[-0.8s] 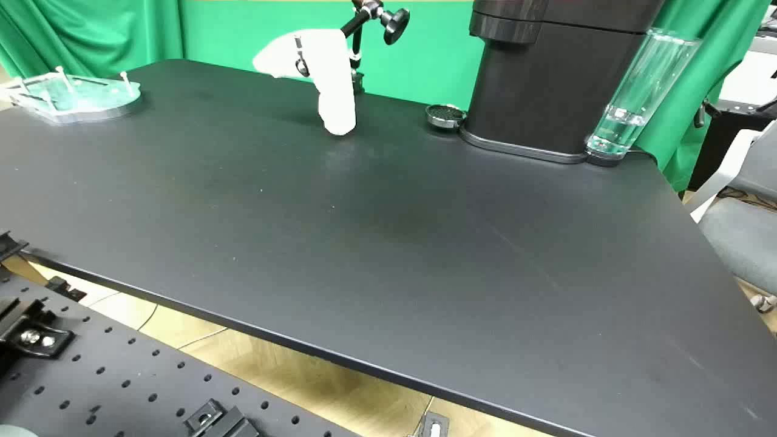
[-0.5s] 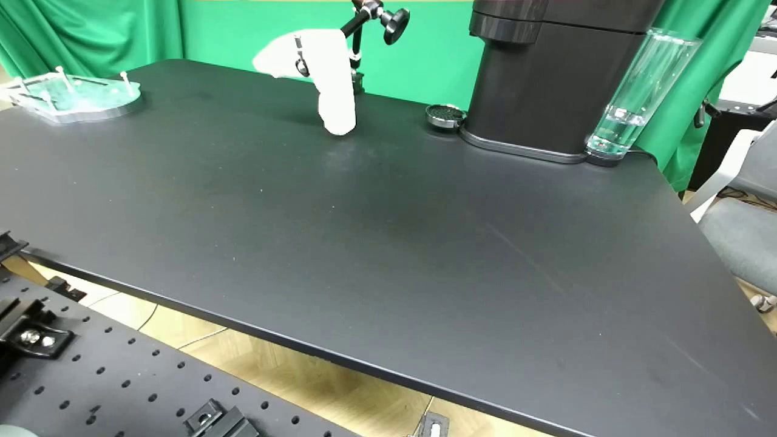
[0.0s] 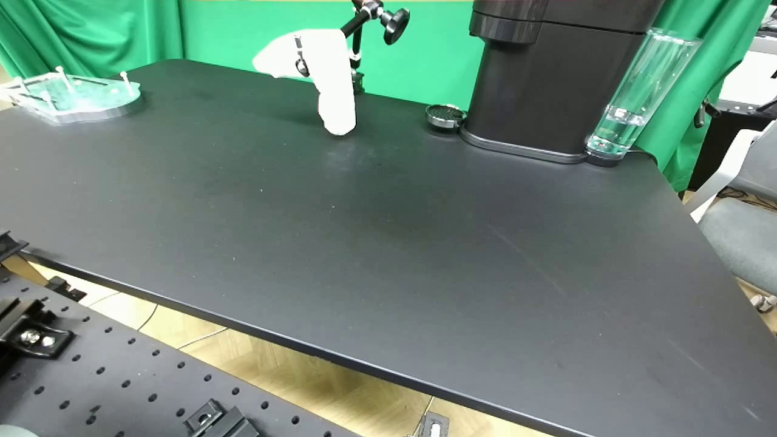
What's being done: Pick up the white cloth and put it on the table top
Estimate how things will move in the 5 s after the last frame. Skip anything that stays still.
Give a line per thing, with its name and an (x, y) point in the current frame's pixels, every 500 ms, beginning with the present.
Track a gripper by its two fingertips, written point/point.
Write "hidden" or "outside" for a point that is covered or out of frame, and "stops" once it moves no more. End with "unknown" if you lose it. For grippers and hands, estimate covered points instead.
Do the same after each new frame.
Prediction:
white cloth: (318, 70) (318, 70) (318, 70) (318, 70) (318, 70) (318, 70) (323, 71) (329, 72) (334, 73) (347, 100) (361, 132)
black robot gripper: outside outside outside outside (290, 11)/(348, 15) (294, 24)/(348, 26) (308, 27)/(348, 29) (323, 28)/(348, 29) (339, 29)/(347, 29) (350, 40)/(359, 41) (360, 52)/(372, 54)

